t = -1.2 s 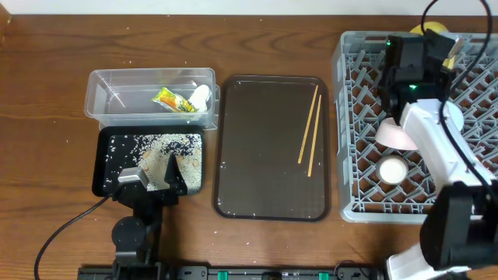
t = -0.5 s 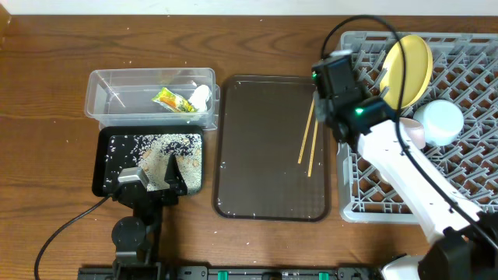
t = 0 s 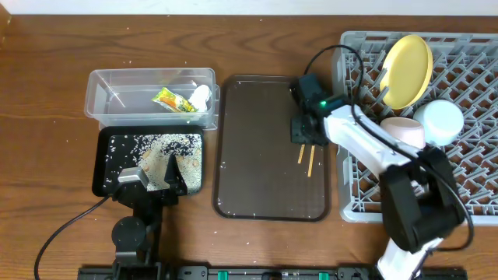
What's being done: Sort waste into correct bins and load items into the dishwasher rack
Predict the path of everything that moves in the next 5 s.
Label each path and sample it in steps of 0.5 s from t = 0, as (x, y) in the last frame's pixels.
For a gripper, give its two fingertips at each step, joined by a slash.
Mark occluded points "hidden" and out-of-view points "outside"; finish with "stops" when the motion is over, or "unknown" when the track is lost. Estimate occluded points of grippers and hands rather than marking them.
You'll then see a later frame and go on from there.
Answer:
wooden chopstick: (308, 124) (329, 102) (351, 80) (360, 77) (354, 94) stops
wooden chopstick: (314, 136) (317, 137) (320, 137) (321, 138) (321, 138) (317, 135) (307, 130) (366, 89) hidden (354, 95) (354, 95)
robot's right gripper: (301, 135)/(313, 135) (304, 138)/(304, 138) (359, 79)/(359, 79) (344, 101)/(360, 100) (304, 117)/(319, 114) (317, 140)/(320, 139) (307, 118)/(307, 118) (362, 91)/(369, 91) (310, 104)/(350, 90) (301, 155)/(338, 131) (340, 139)/(386, 120)

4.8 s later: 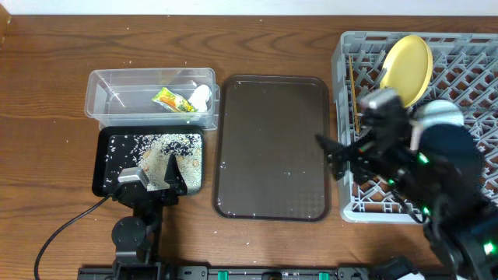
robot's right gripper: (323, 133)/(368, 108) (345, 163)/(387, 150) (354, 166)/(396, 157) (351, 164)/(393, 155) stops

